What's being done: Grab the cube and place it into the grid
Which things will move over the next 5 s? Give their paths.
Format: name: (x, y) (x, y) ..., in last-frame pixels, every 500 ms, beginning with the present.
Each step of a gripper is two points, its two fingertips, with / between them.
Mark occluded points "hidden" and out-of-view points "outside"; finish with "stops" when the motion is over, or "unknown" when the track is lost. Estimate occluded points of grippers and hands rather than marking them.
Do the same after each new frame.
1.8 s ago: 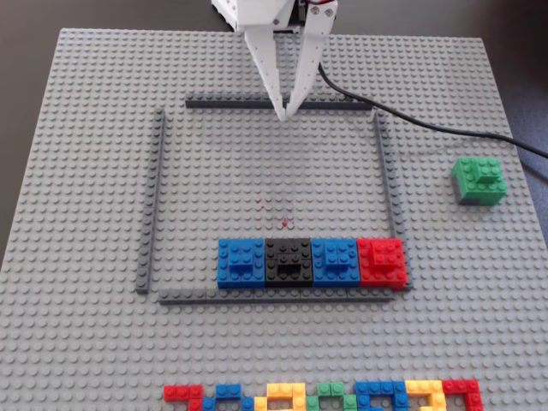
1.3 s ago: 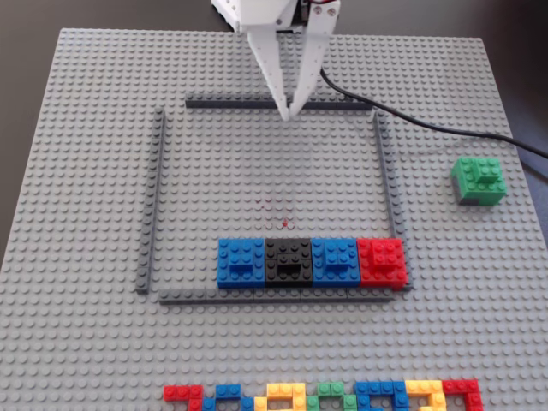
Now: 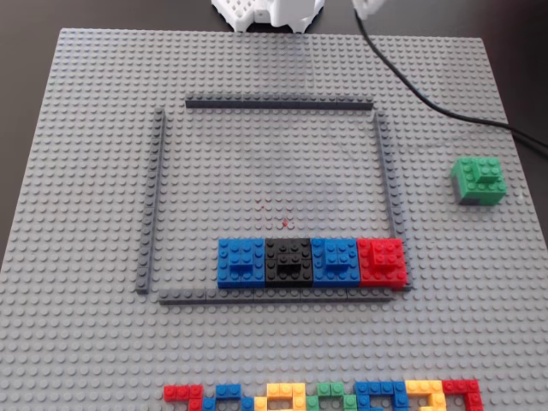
green lego cube: (479, 181) (479, 181) (479, 181) (479, 181) (479, 181) (479, 181) (478, 181) (478, 181) (478, 181) (477, 181) (466, 166)
white gripper: outside outside (495, 94)/(503, 88) (488, 127)/(513, 122) (480, 157)/(527, 154) (474, 168)/(535, 164) (472, 173)/(532, 170) (473, 180)/(530, 176) (473, 180)/(520, 176) (472, 179)/(503, 176) (461, 162)/(488, 158)

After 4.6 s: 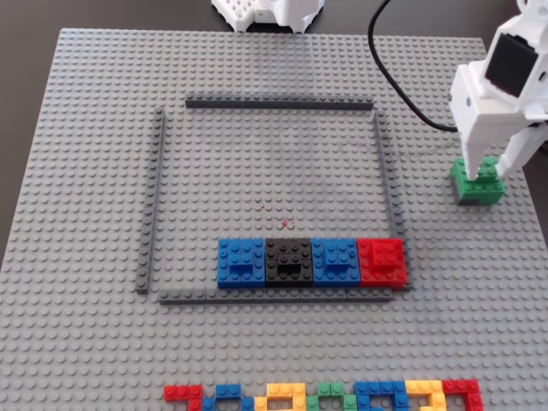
green lego cube: (477, 181) (463, 162) (506, 99) (429, 93) (341, 141) (253, 189) (182, 227) hidden (178, 256) hidden hidden
white gripper: (472, 179)/(499, 176) (458, 158)/(485, 154) (502, 92)/(532, 86) (418, 80)/(455, 73) (329, 131)/(363, 126) (240, 181)/(271, 180) (168, 225)/(197, 227) (164, 245)/(193, 247) (171, 254)/(199, 255) (182, 259)/(210, 260) (177, 261)/(213, 264)

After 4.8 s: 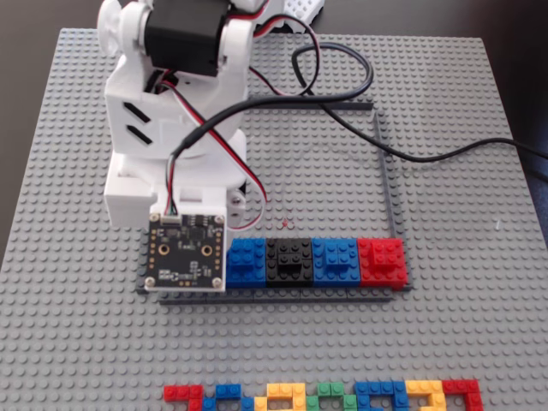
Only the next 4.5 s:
white gripper: (181, 260)/(210, 261) (172, 263)/(217, 268) (165, 263)/(224, 271) (168, 246)/(230, 254) (170, 215)/(236, 223) outside outside outside (273, 76)/(281, 73) (266, 111)/(274, 108)

